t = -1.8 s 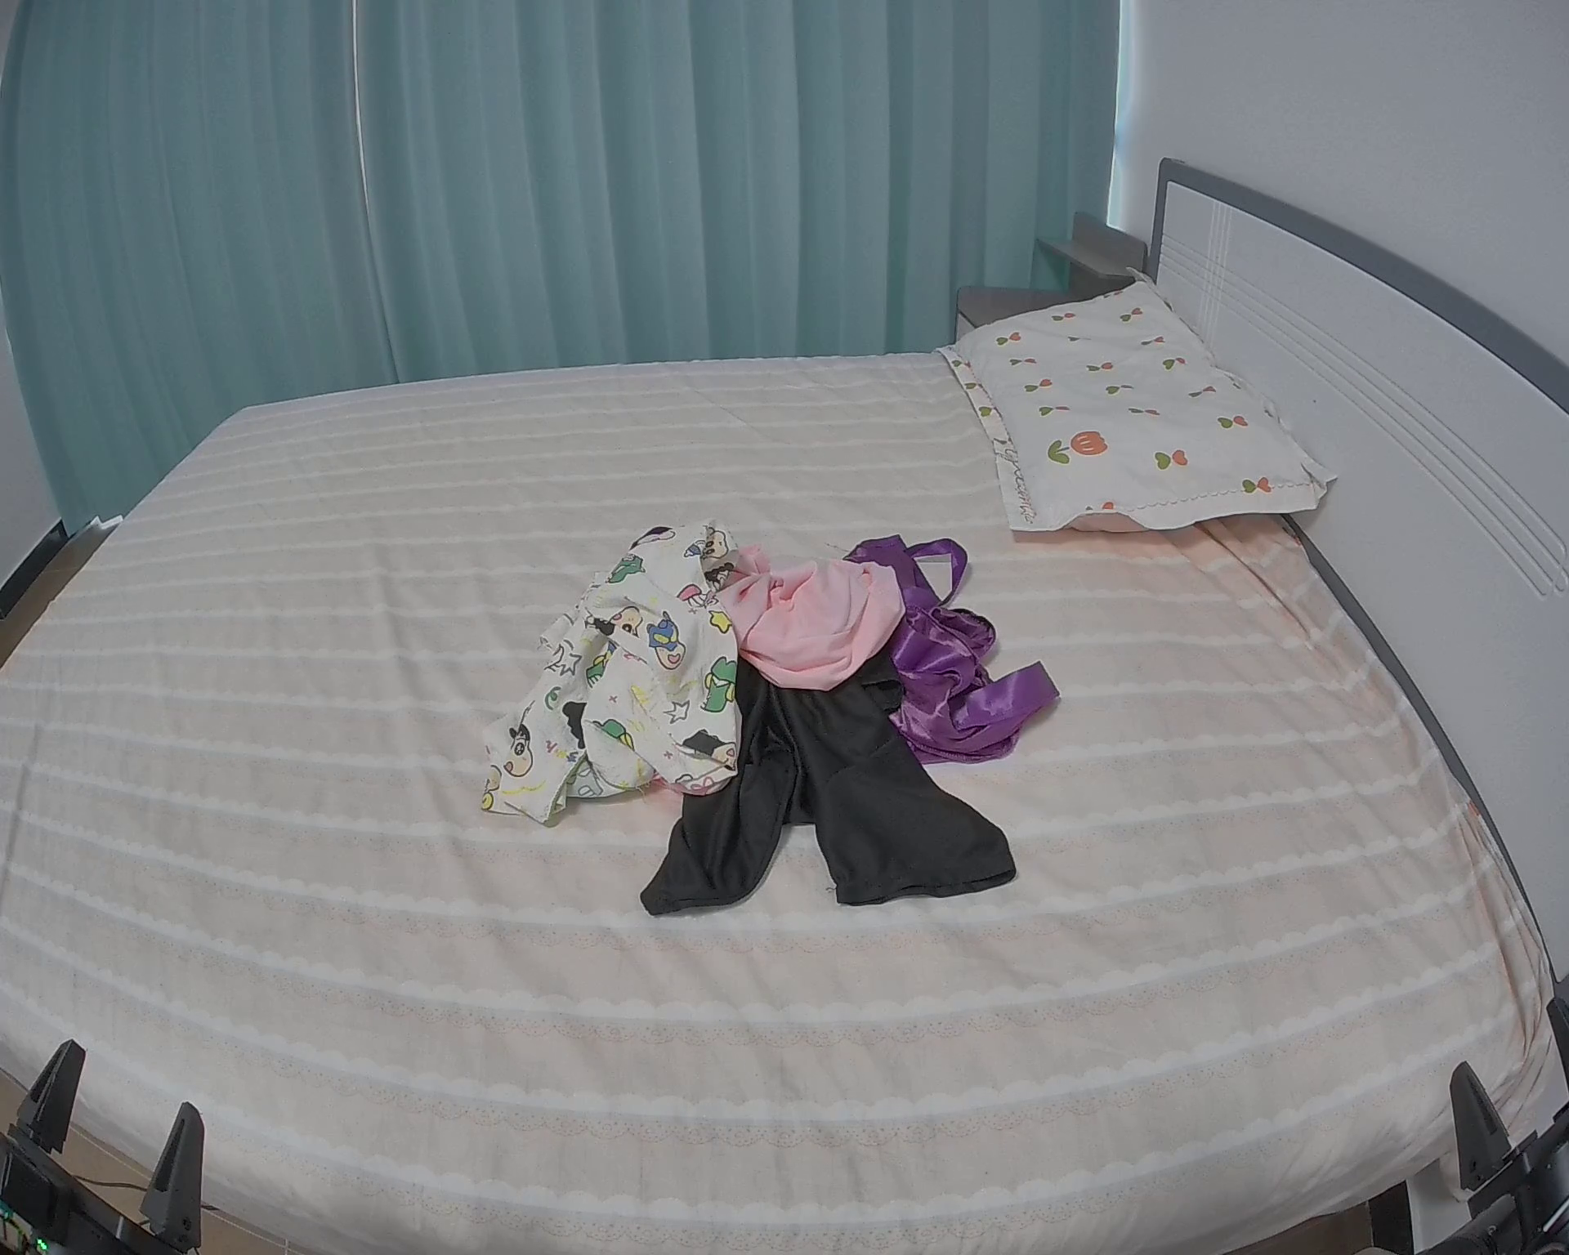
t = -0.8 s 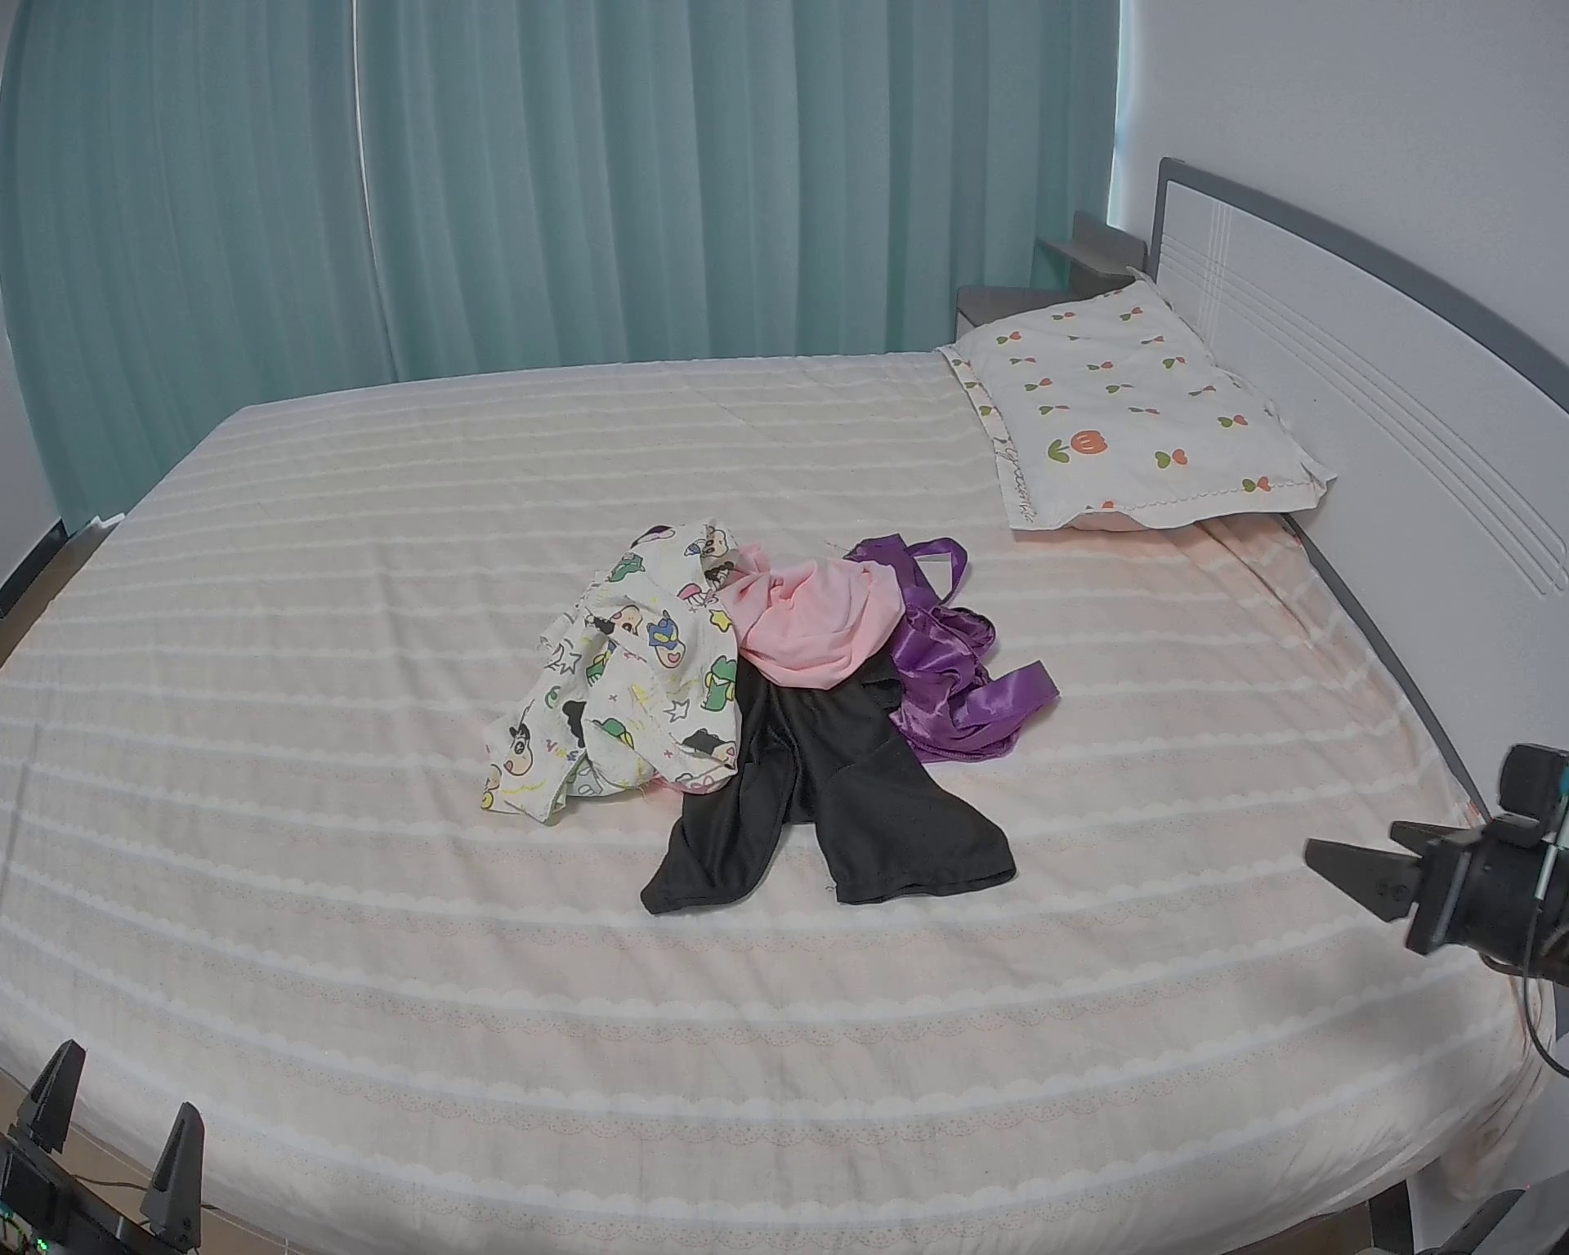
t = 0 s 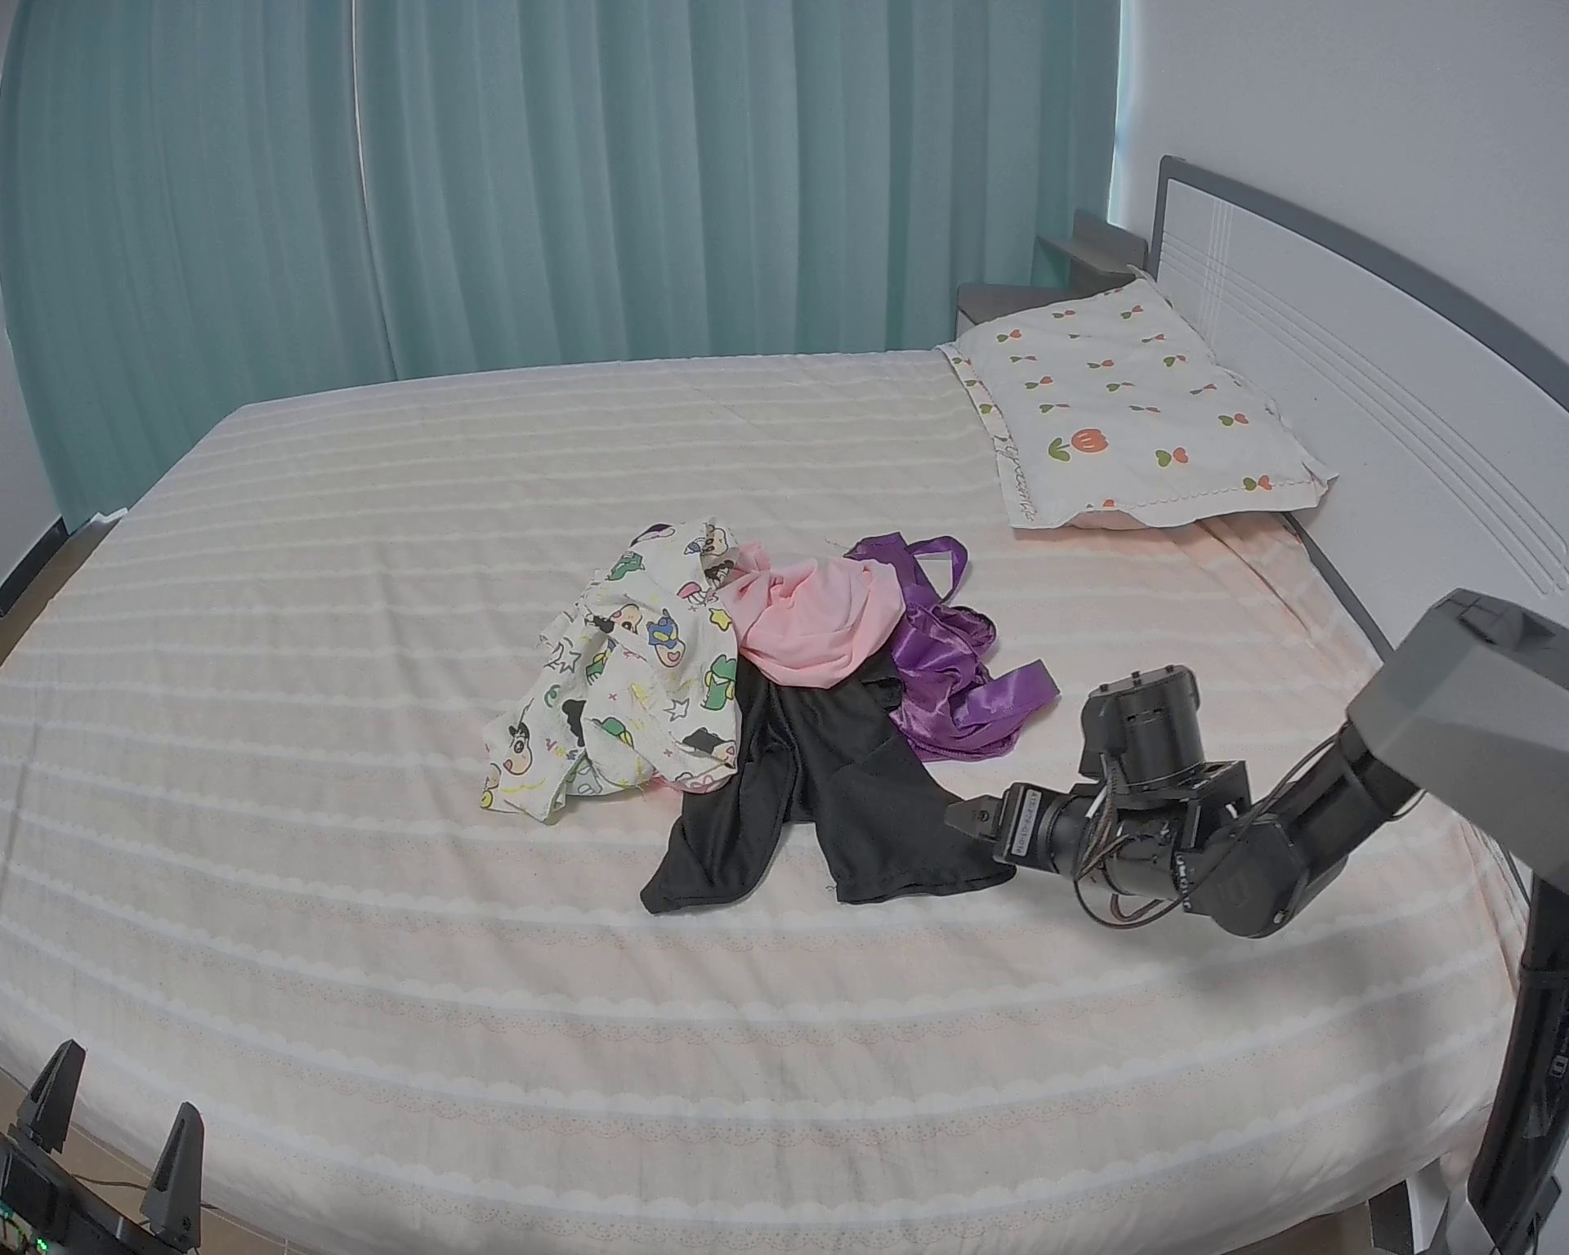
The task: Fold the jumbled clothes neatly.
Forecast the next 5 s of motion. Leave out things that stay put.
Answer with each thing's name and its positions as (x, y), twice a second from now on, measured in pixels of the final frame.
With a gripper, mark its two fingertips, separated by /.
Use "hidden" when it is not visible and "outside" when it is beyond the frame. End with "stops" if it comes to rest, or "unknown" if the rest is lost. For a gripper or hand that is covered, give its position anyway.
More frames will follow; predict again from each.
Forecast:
robot's left gripper: (78, 1046)/(190, 1108) (78, 1046)/(190, 1108) (78, 1046)/(190, 1108) (78, 1046)/(190, 1108) (77, 1044)/(193, 1110) (53, 981)/(162, 1048) (198, 907)/(315, 952) (408, 855)/(536, 852) (617, 851)/(733, 832) (649, 866)/(763, 851) (697, 882)/(705, 880)
robot's right gripper: (958, 806)/(1059, 833) (912, 838)/(1011, 861) (945, 840)/(957, 845) (960, 862)/(965, 866) (962, 877)/(966, 881) (965, 885)/(969, 889) (967, 885)/(972, 889) (967, 890)/(970, 895) stops

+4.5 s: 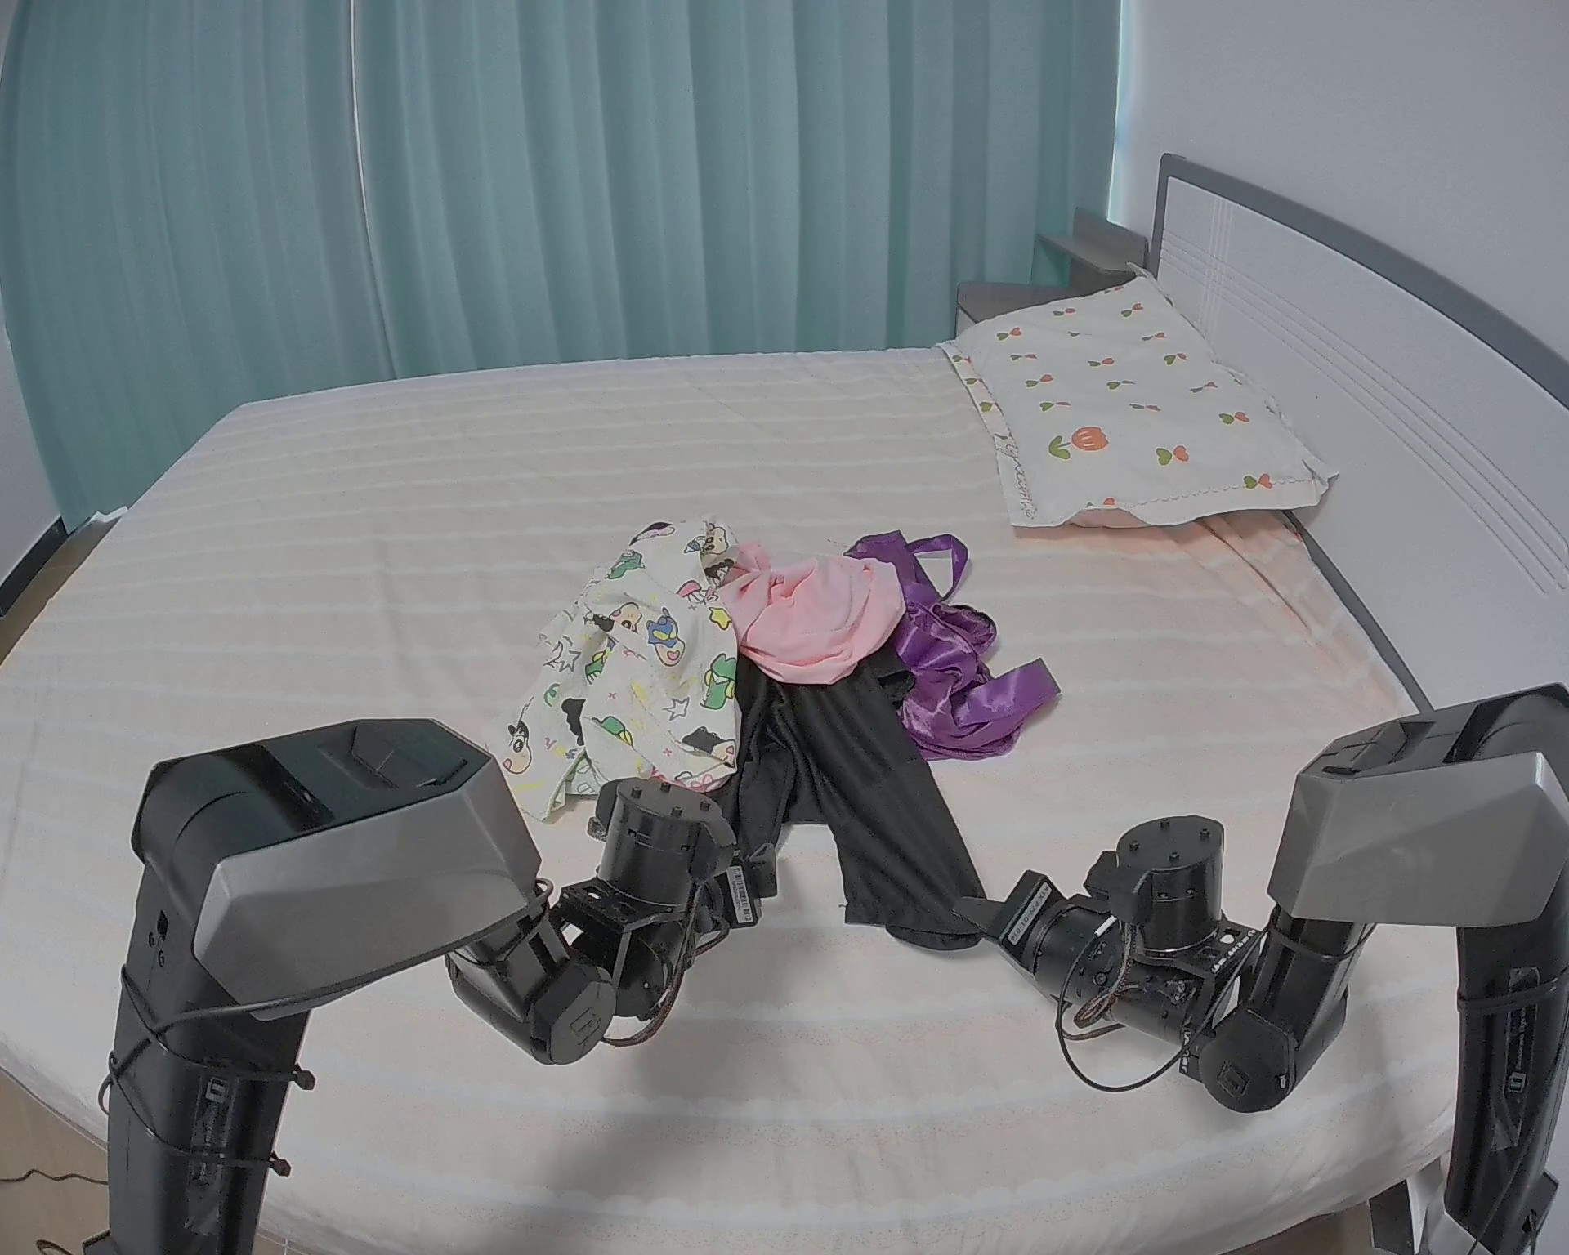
black T-shirt: (826, 792) (826, 792) (836, 745) (853, 797) (851, 835) (849, 874) (855, 888) (865, 885) (885, 885) (882, 893) (874, 899)
robot's left gripper: (649, 866)/(763, 851) (697, 882)/(705, 880) (691, 789)/(700, 784) (613, 538)/(622, 530) (626, 708)/(635, 700) (632, 813)/(641, 806) (628, 829)/(637, 822) (624, 829)/(633, 823) (594, 821)/(603, 814) (578, 832)/(586, 825) (576, 835)/(584, 828)
robot's right gripper: (965, 900)/(968, 904) (963, 901)/(967, 905) (978, 792)/(981, 797) (1027, 427)/(1030, 433) (956, 716)/(959, 720) (953, 786)/(957, 789) (948, 799)/(952, 802) (954, 786)/(959, 789) (961, 767)/(965, 770) (961, 766)/(965, 769) (950, 778)/(954, 781)

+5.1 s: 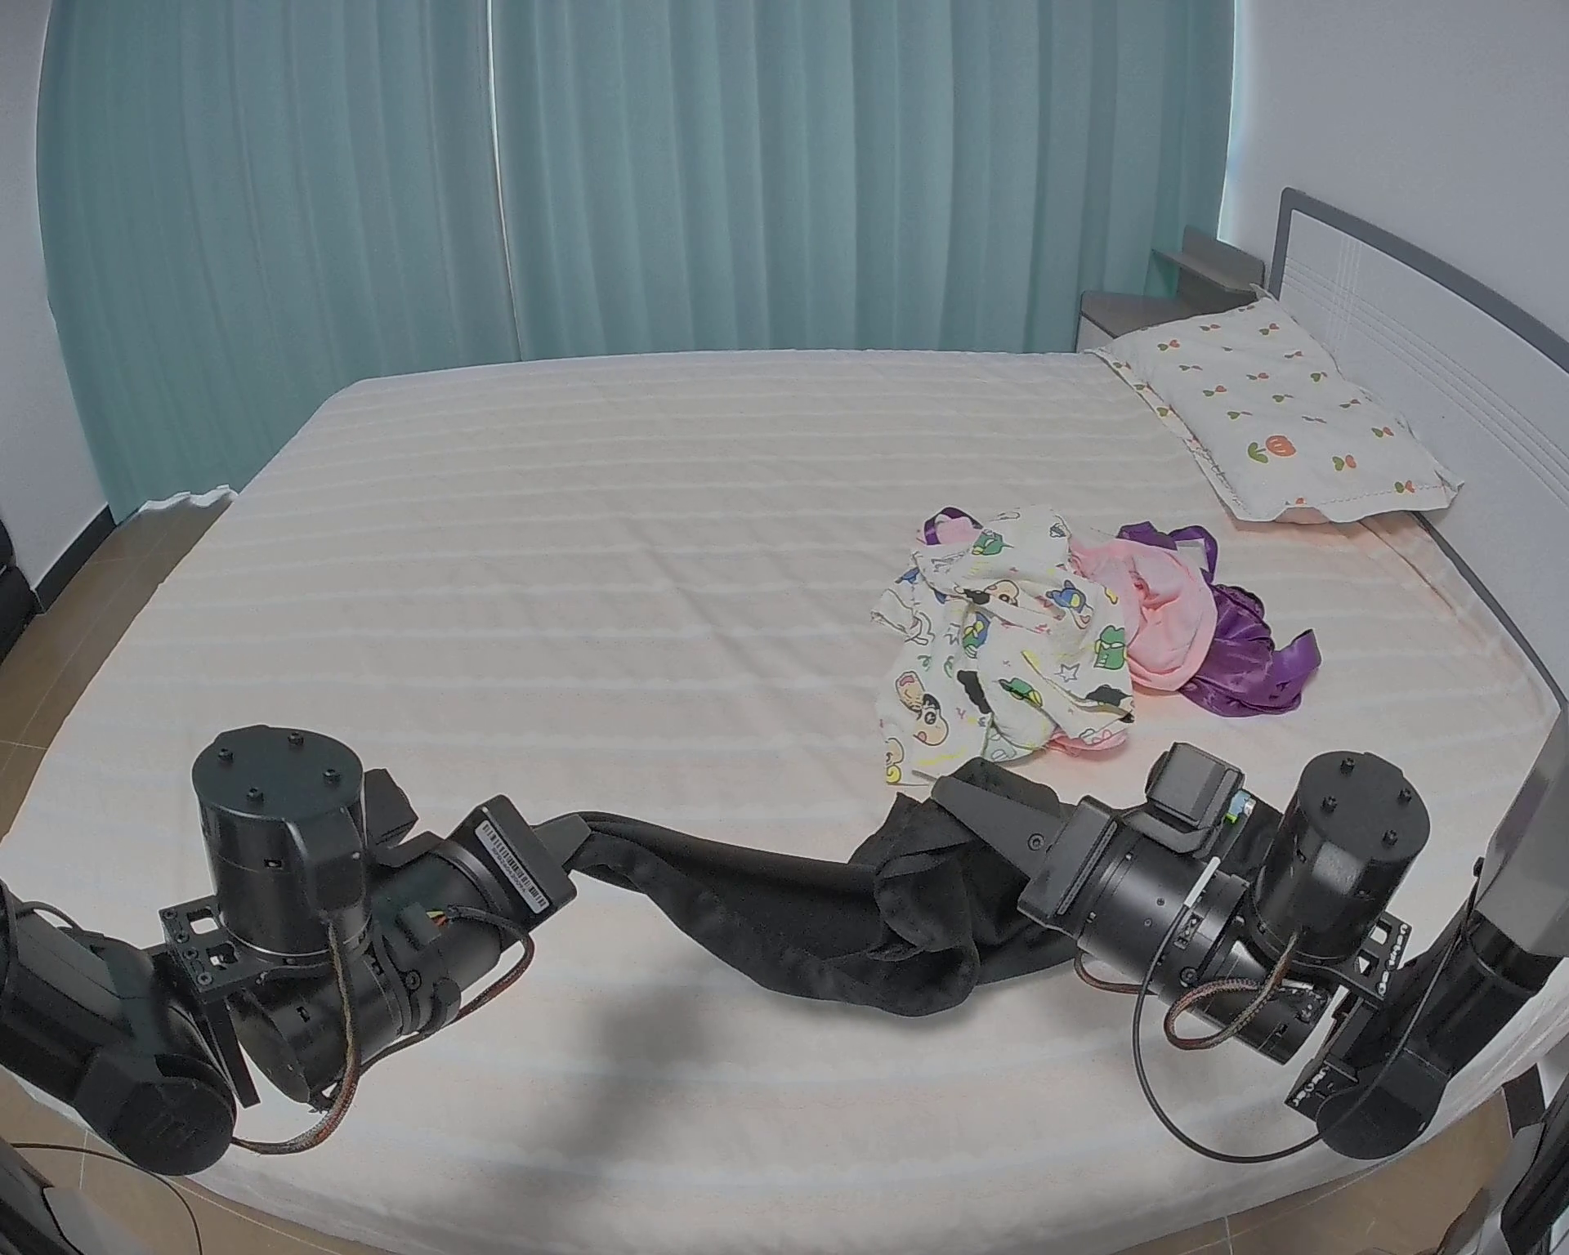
black T-shirt: (870, 900) (869, 901) (868, 902) (870, 907) (946, 875) (957, 835) (928, 716) (887, 654) (871, 758) (864, 868) (863, 895)
robot's left gripper: (576, 836)/(584, 829) (576, 837)/(584, 830) (576, 836)/(584, 829) (580, 832)/(588, 825) (571, 845)/(579, 838) (473, 721)/(480, 712) (375, 445)/(380, 430) (475, 428)/(481, 416) (553, 528)/(560, 519) (564, 623)/(585, 596) (502, 658)/(566, 572)
robot's right gripper: (948, 780)/(953, 783) (946, 781)/(950, 784) (946, 781)/(950, 784) (968, 783)/(972, 786) (1051, 845)/(1055, 847) (1343, 706)/(1335, 707) (1471, 58)/(1468, 66) (1281, 192)/(1283, 199) (1206, 379)/(1210, 384) (1134, 481)/(1170, 531) (1115, 557)/(1172, 627)

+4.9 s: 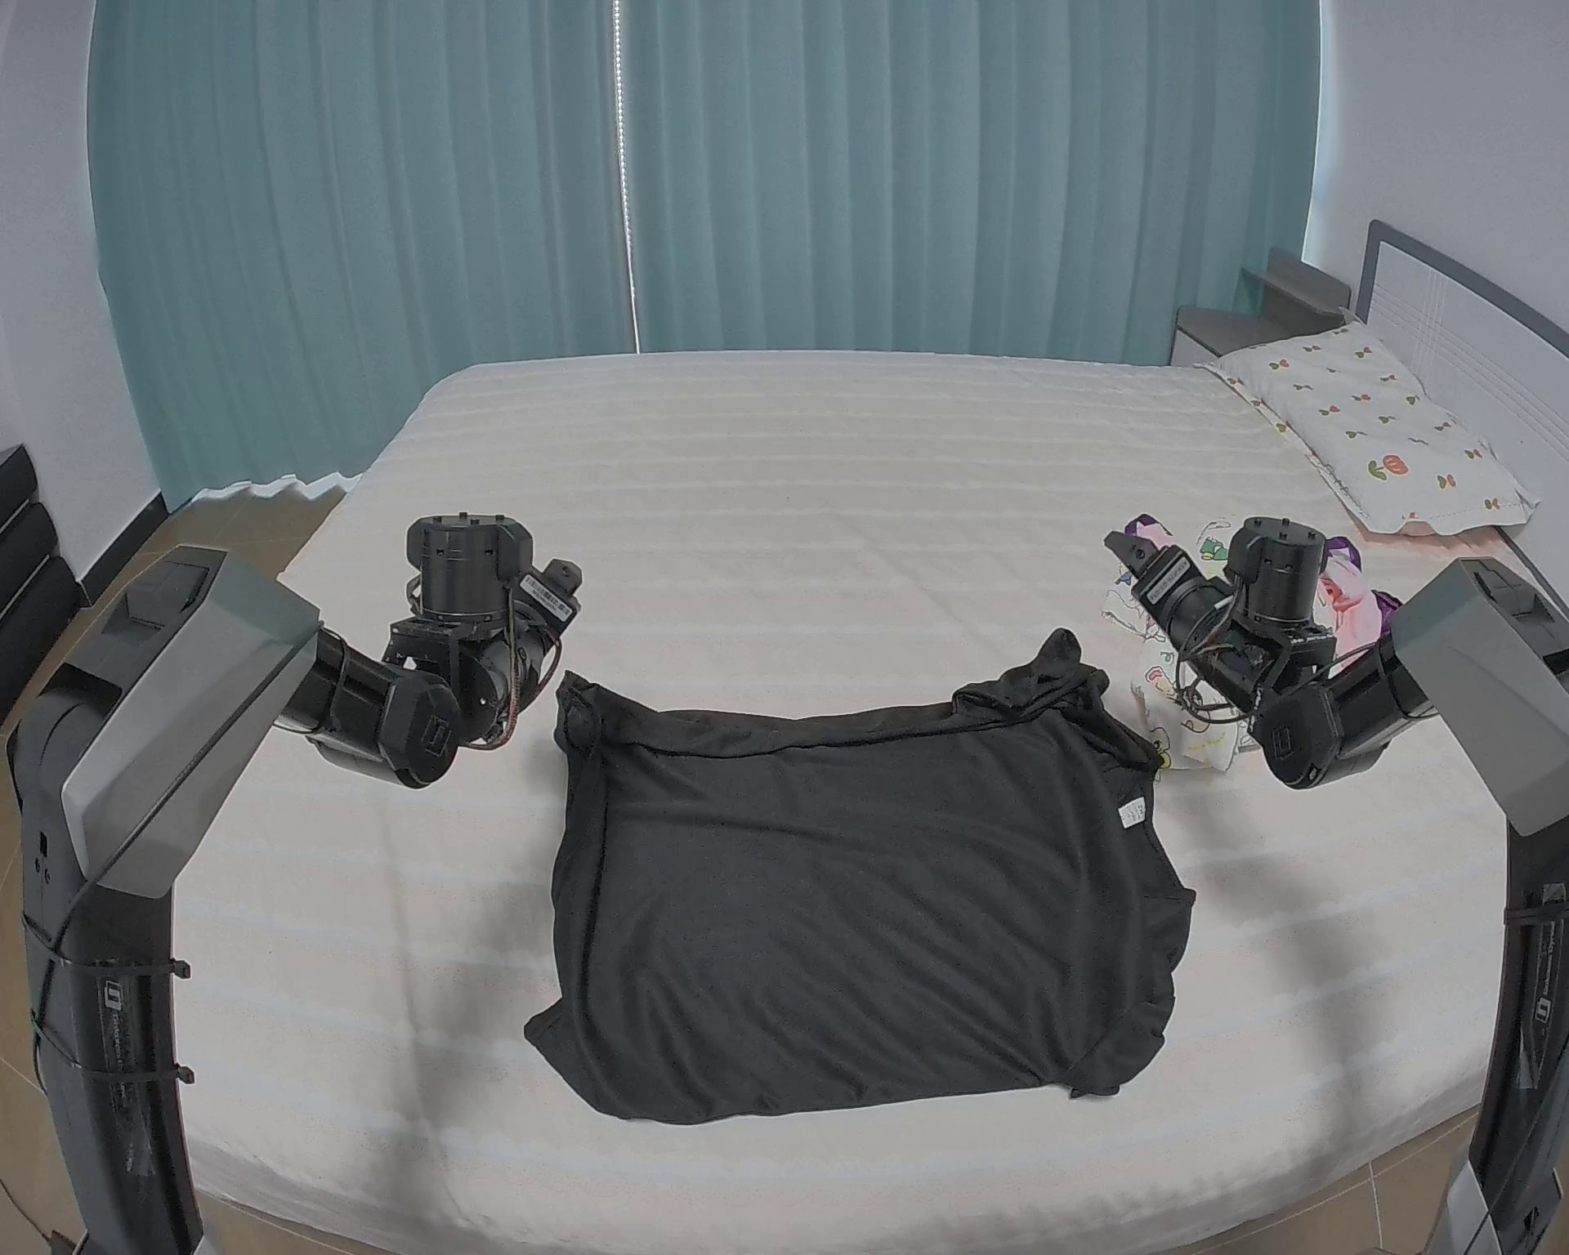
robot's left gripper: (510, 664)/(575, 577) (476, 734)/(541, 648) (462, 859)/(520, 766) (456, 873)/(510, 778) stops
robot's right gripper: (1115, 536)/(1172, 607) (1122, 648)/(1184, 711) (1128, 761)/(1193, 809) (1110, 793)/(1172, 841) (1161, 812)/(1164, 815) (1167, 808)/(1177, 820) (1130, 786)/(1182, 847) (1161, 825)/(1164, 828) (1186, 821)/(1195, 832) (1131, 812)/(1181, 872) (1155, 851)/(1157, 855)

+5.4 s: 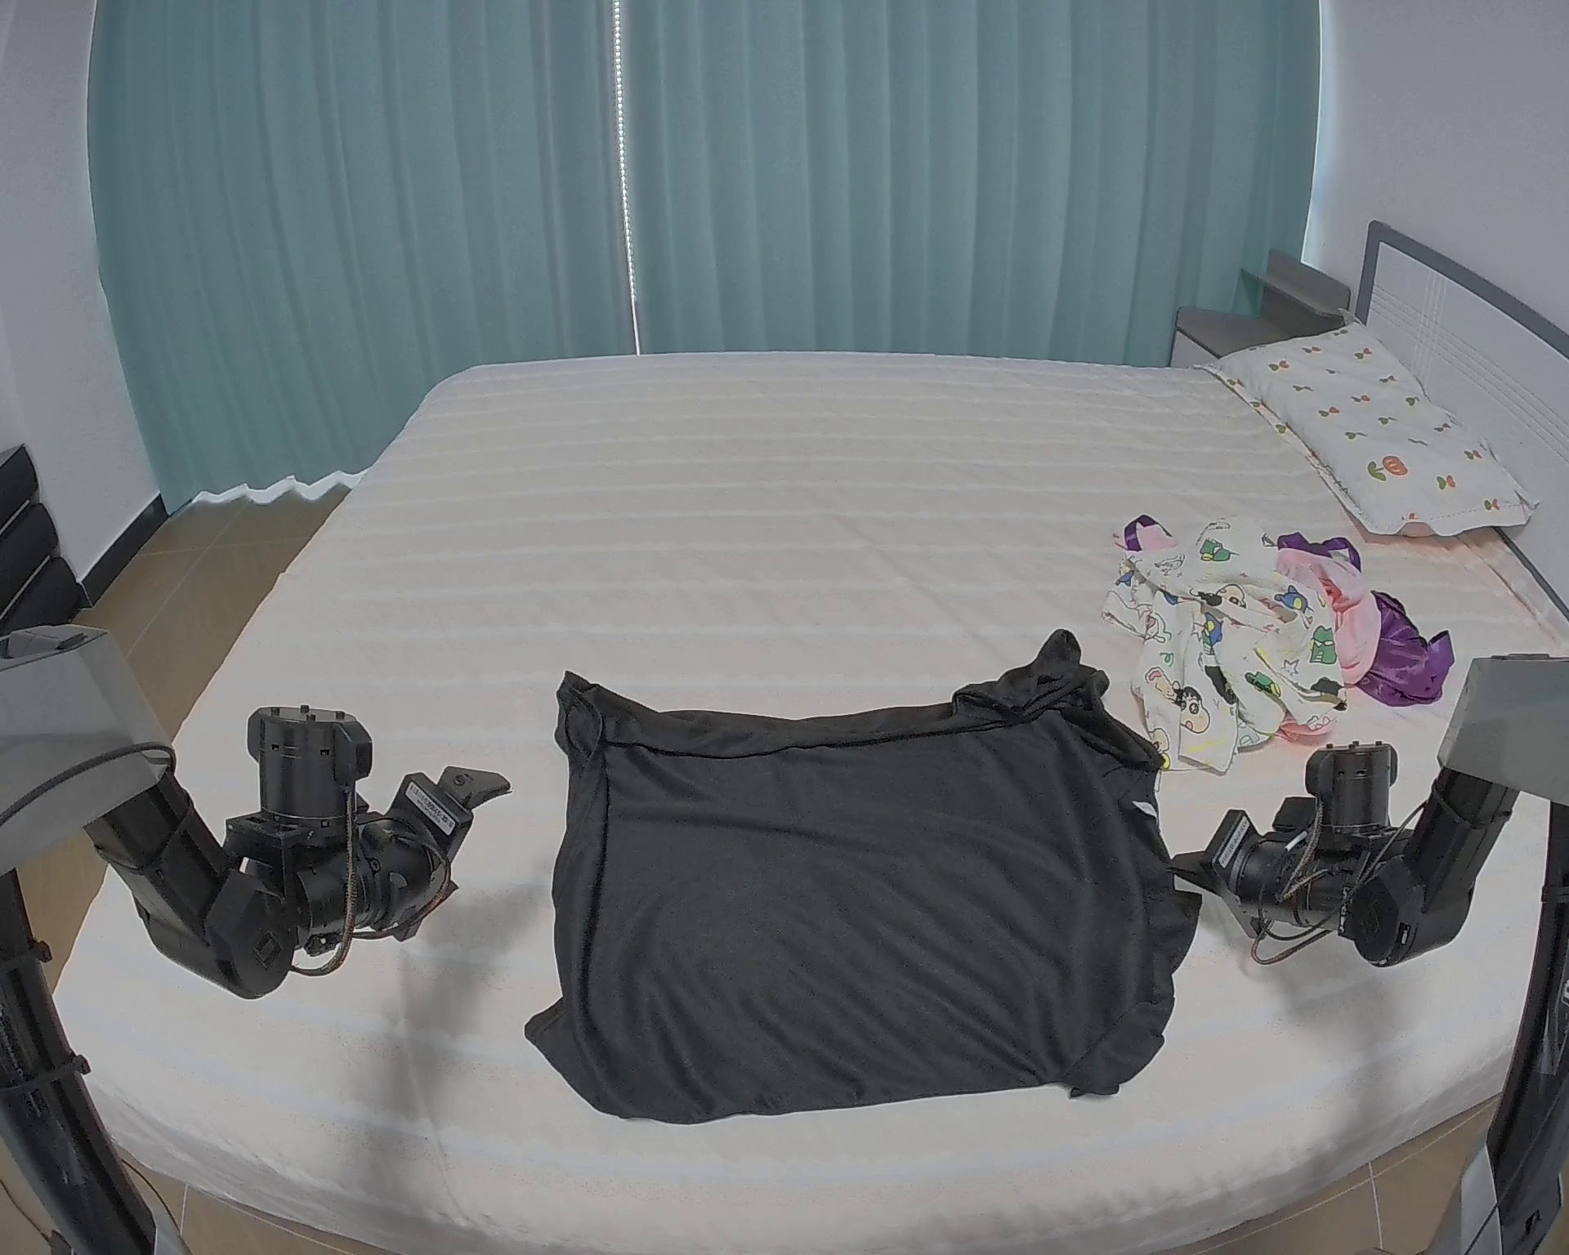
black T-shirt: (865, 895) (873, 893) (878, 892) (878, 891) (875, 856) (871, 822) (866, 811) (859, 806) (844, 802) (839, 797) (839, 788)
robot's left gripper: (455, 882)/(507, 787) (455, 888)/(508, 793) (457, 898)/(510, 803) (467, 914)/(524, 820) (503, 982)/(571, 891) (512, 997)/(591, 917) (553, 973)/(634, 895) (562, 933)/(571, 925) (484, 941)/(488, 937) (469, 923)/(473, 919) (447, 872)/(450, 866)
robot's right gripper: (1176, 857)/(1178, 861) (1256, 850)/(1259, 854) (1303, 819)/(1305, 823) (1279, 808)/(1324, 870) (1255, 903)/(1302, 968) (1226, 944)/(1279, 1005) (1212, 951)/(1266, 1010) (1206, 957)/(1261, 1015) (1199, 953)/(1254, 1010) (1147, 899)/(1197, 963) (1116, 837)/(1167, 902)

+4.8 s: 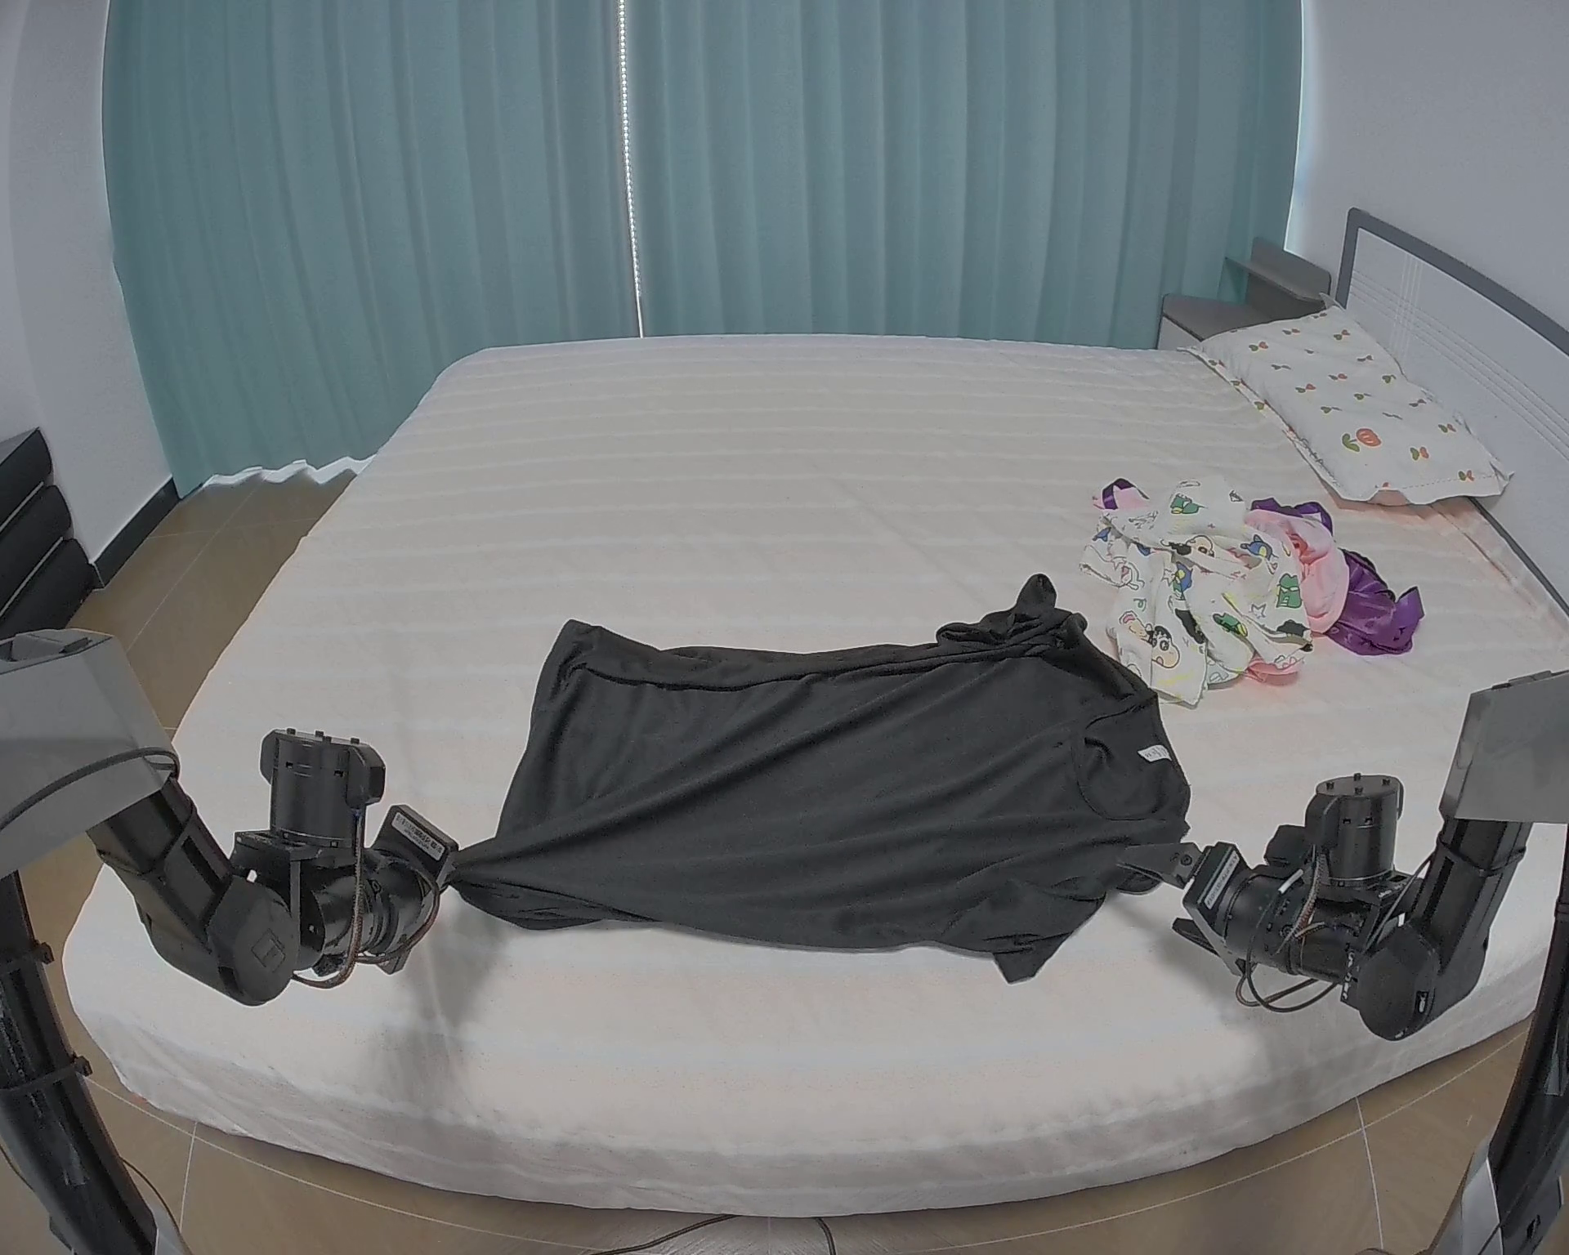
black T-shirt: (841, 789) (837, 787) (838, 773) (831, 762) (829, 760) (829, 761) (829, 762) (830, 765) (841, 783) (844, 812) (838, 831)
robot's left gripper: (449, 877)/(452, 872) (447, 871)/(450, 865) (444, 844)/(447, 838) (435, 849)/(437, 843) (435, 862)/(437, 856) (436, 865)/(438, 859) (437, 866)/(440, 861) (441, 867)/(443, 862) (448, 877)/(451, 872) (456, 924)/(460, 920) (456, 1015)/(461, 1012)
robot's right gripper: (1128, 852)/(1179, 918) (1131, 821)/(1138, 831) (1131, 736)/(1134, 740) (1118, 681)/(1120, 684) (1092, 689)/(1137, 751) (1079, 781)/(1138, 850) (1035, 839)/(1100, 904) (1079, 871)/(1082, 874) (1172, 892)/(1175, 896) (1240, 935)/(1244, 938) (1289, 989)/(1293, 991)

